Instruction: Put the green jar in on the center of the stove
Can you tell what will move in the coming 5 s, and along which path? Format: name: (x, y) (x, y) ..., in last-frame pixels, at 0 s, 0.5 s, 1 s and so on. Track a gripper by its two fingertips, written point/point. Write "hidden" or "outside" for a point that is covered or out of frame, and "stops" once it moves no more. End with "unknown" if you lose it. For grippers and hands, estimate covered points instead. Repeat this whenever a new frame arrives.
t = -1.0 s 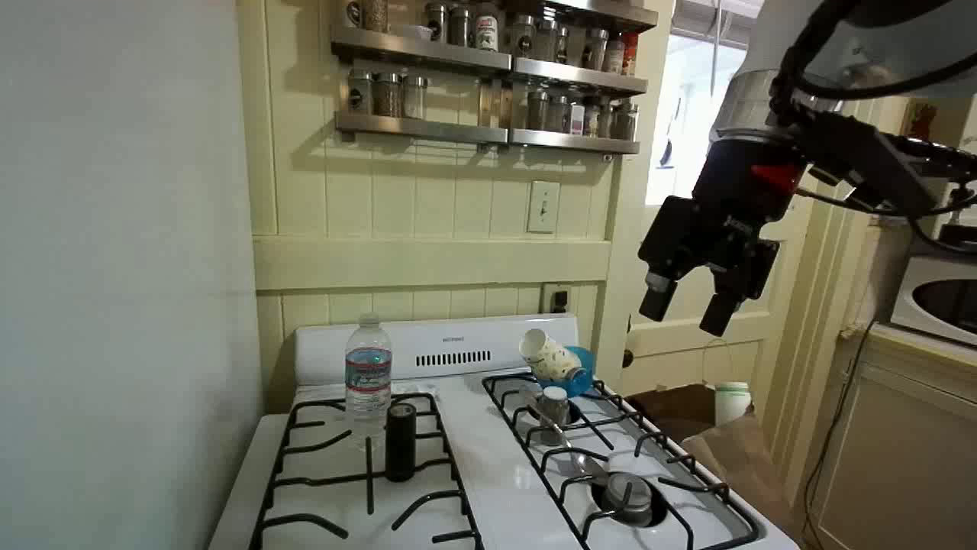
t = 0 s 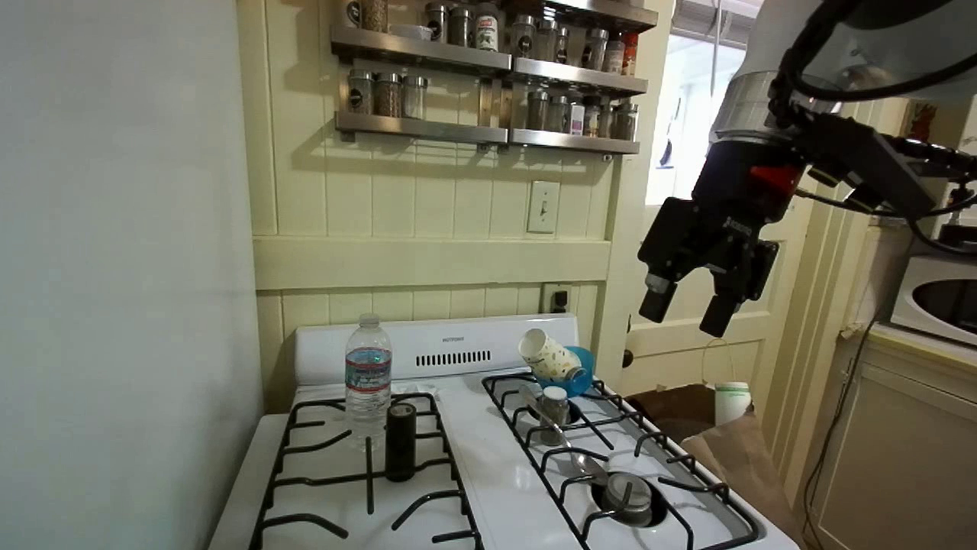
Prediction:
gripper: (706, 334)/(652, 322) (706, 334)/(652, 322) (706, 334)/(652, 322) (708, 335)/(653, 325) (675, 353)/(633, 361) (610, 330)/(575, 341) (593, 331)/(557, 339) (566, 367)/(522, 366) (570, 378)/(523, 375) (587, 378)/(541, 376) (599, 386)/(555, 388)

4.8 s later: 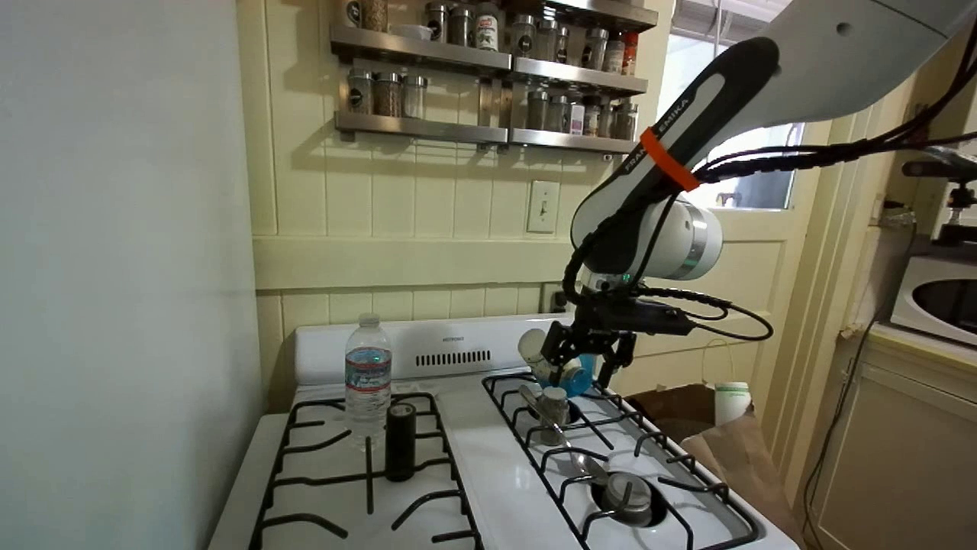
green spice jar with white lid: (553, 416) (552, 416) (551, 416) (550, 416) (547, 417) (540, 406) (531, 362) (517, 337) (491, 350) (466, 363) (464, 366)
gripper: (598, 385)/(554, 385) (585, 385)/(545, 387) (559, 394)/(522, 396) (564, 397)/(530, 398) (558, 398)/(536, 399) (555, 394)/(533, 396) (555, 332)/(534, 336) (515, 323)/(494, 325) (483, 341)/(464, 341) (476, 349)/(456, 347) (474, 358)/(455, 356)

